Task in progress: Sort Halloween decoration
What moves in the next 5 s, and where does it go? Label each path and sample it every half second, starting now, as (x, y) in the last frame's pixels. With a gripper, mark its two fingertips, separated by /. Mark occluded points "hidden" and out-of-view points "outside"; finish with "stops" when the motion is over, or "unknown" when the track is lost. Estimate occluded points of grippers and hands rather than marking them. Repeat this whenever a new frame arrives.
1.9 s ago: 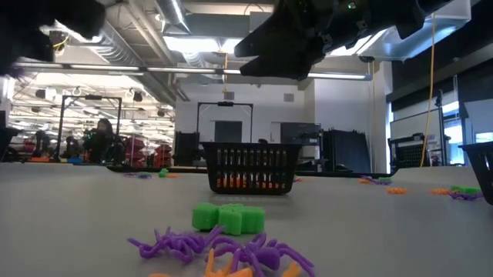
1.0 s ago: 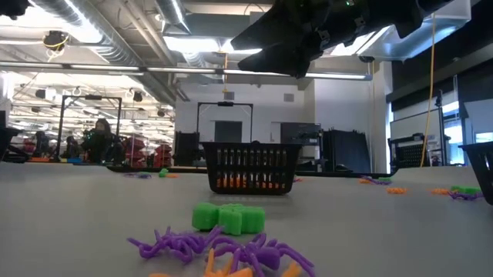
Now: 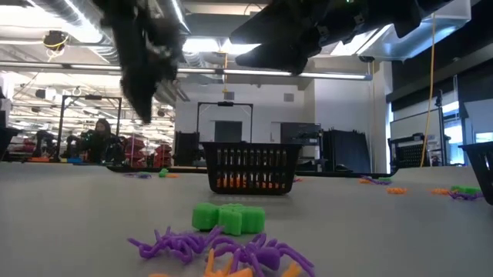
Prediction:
purple toy spider: (131, 175) (132, 175) (132, 175) (124, 174) (90, 136) (56, 92) hidden hidden hidden hidden hidden
robot's left gripper: (146, 125)/(148, 125) (133, 162)/(139, 161) (125, 182)/(132, 183) (125, 175)/(127, 175) (99, 144)/(99, 144) (61, 22)/(61, 22) outside outside (111, 102)/(99, 98) (154, 142)/(156, 141) (147, 160)/(156, 159)
robot's right gripper: (230, 40)/(237, 61) (224, 24)/(232, 45) (224, 24)/(232, 45) (223, 23)/(232, 43) (223, 21)/(231, 41) (223, 21)/(231, 41) (223, 20)/(231, 42) (223, 20)/(232, 43) (224, 28)/(233, 49) (227, 42)/(236, 60) (227, 41)/(236, 58)

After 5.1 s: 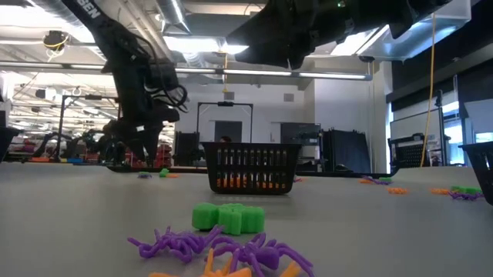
green foam shape: (144, 175) (144, 175) (151, 165) (175, 109) hidden hidden hidden hidden hidden hidden (190, 7)
robot's left gripper: (145, 161)/(154, 160) (136, 182)/(145, 182) (148, 175)/(150, 175) (174, 114)/(174, 114) outside outside outside outside outside outside outside
robot's right gripper: (227, 42)/(236, 58) (227, 41)/(236, 58) (227, 41)/(236, 58) (228, 45)/(239, 59) outside/(224, 21) outside outside outside/(179, 1) outside/(178, 12) outside/(176, 20) outside/(176, 21)

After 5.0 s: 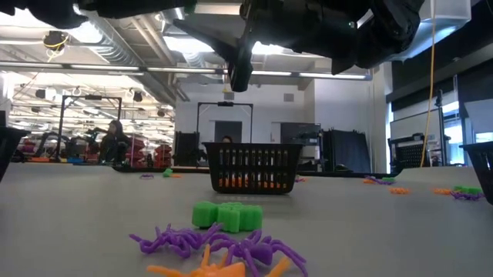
green foam shape: (190, 7) (190, 4) (190, 3) (182, 14) (177, 36) (174, 51) (173, 59) (170, 60) (169, 61) (170, 61) (173, 59)
robot's left gripper: outside (193, 11)/(192, 11) (193, 7)/(193, 7) (193, 10)/(193, 10) (182, 37)/(182, 37) (169, 56)/(169, 56) (174, 58)/(174, 58) (176, 56)/(176, 56) (175, 58)/(174, 57) (174, 60)/(174, 59) (176, 56)/(176, 55)
robot's right gripper: outside/(176, 21) outside/(177, 14) outside/(177, 18) (177, 5)/(177, 30) (178, 38)/(179, 57) (177, 30)/(178, 50) (178, 36)/(179, 56) (178, 43)/(178, 48) (179, 49)/(179, 50) (179, 48)/(179, 51) (178, 38)/(179, 64)

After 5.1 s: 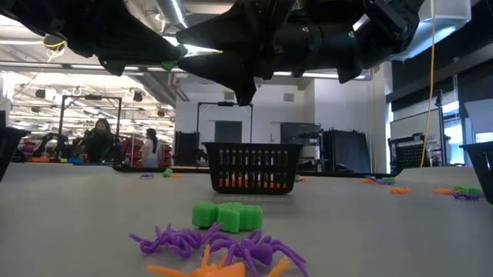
green foam shape: (174, 58) (175, 61) (175, 63) (175, 68) (175, 72) (239, 80) (448, 78) hidden hidden hidden hidden
robot's left gripper: (177, 57)/(177, 56) (181, 58)/(181, 58) (180, 60)/(180, 59) (177, 66)/(174, 55) (167, 79)/(156, 63) (167, 77)/(158, 61) (181, 76)/(177, 62) stops
robot's right gripper: (178, 38)/(179, 63) (179, 46)/(179, 57) (179, 52)/(179, 54) (180, 58)/(180, 59) (180, 61)/(181, 62) (221, 64)/(221, 66) (437, 67)/(435, 70) outside outside outside outside

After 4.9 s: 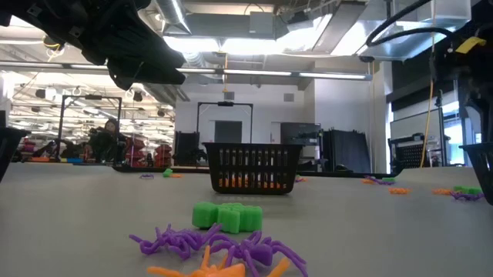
robot's left gripper: (183, 78)/(180, 64) (183, 79)/(180, 65) (183, 79)/(180, 66) (183, 79)/(180, 66) (185, 72)/(181, 60) outside outside outside outside outside outside
robot's right gripper: outside outside (491, 208)/(489, 206) (473, 176)/(473, 175) (404, 94)/(404, 94) outside outside outside outside outside outside

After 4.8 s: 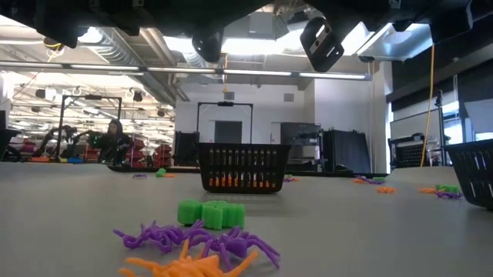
robot's left gripper: outside (265, 13)/(265, 13) outside outside (20, 14)/outside outside (167, 8)/outside (186, 29)/(178, 20) (186, 36)/(179, 26) (183, 50)/(176, 42) (183, 54)/(175, 46)
robot's right gripper: outside outside outside outside (384, 77)/(366, 92) (399, 121)/(389, 127) (439, 178)/(426, 175) (451, 178)/(429, 176) (446, 174)/(421, 173) (460, 196)/(432, 194) (443, 201)/(421, 194)

